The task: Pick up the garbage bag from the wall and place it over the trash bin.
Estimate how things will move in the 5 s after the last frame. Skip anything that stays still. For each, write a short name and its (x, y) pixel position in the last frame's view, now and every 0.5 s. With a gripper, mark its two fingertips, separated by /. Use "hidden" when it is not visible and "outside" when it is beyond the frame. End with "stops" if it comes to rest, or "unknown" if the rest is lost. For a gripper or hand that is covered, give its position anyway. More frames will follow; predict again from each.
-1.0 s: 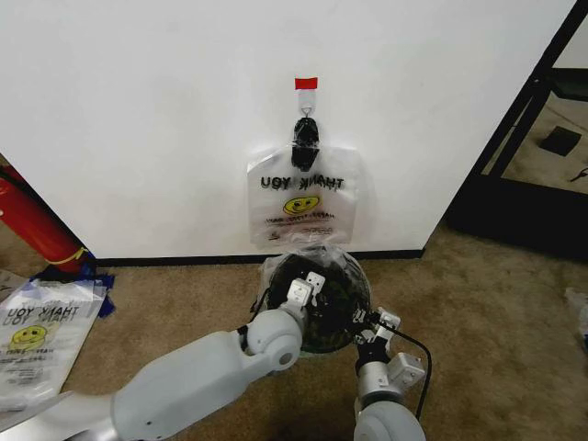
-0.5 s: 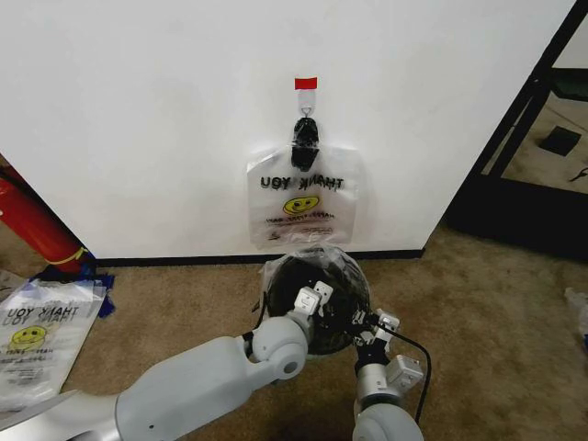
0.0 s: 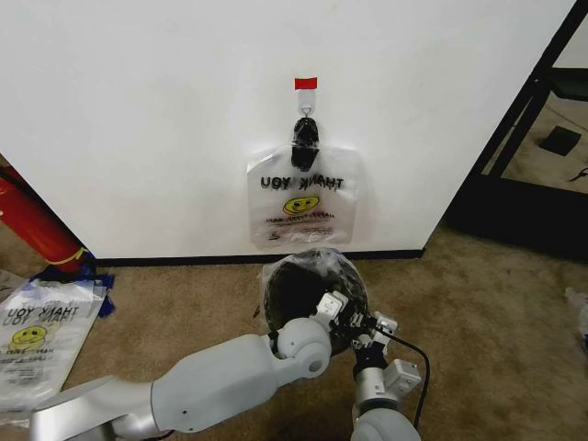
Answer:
black round trash bin: (311, 310) (310, 308) (310, 307) (310, 306) (310, 307) (305, 312) (300, 318) (299, 320) stops
clear plastic garbage bag with smiley: (311, 308) (309, 306) (309, 305) (310, 304) (309, 304) (304, 311) (298, 317) (297, 320) stops
robot's left gripper: (338, 312)/(338, 312) (338, 304)/(338, 304) (338, 290)/(338, 290) (332, 287)/(332, 287) (328, 284)/(329, 284) (257, 262)/(258, 262) (199, 271)/(199, 271) (150, 264)/(166, 263) (136, 271)/(178, 268) (137, 277)/(186, 273) (148, 284)/(196, 281)
robot's right gripper: (358, 298)/(358, 298) (357, 297)/(357, 296) (354, 298)/(354, 298) (358, 298)/(358, 298) (352, 303)/(352, 302) (347, 311)/(347, 311) (336, 311)/(336, 311) (337, 310)/(337, 310) (340, 314)/(330, 310) (348, 317)/(322, 307) (386, 274)/(350, 272)

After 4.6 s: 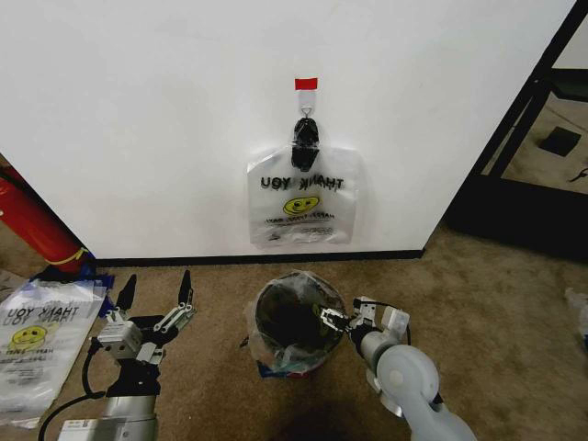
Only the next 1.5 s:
robot's left gripper: (137, 277)/(186, 273) (152, 285)/(199, 282) (165, 285)/(213, 283) (158, 282)/(208, 279)
robot's right gripper: (349, 317)/(322, 307) (398, 265)/(360, 264) (445, 288)/(391, 290) (462, 291)/(406, 288)

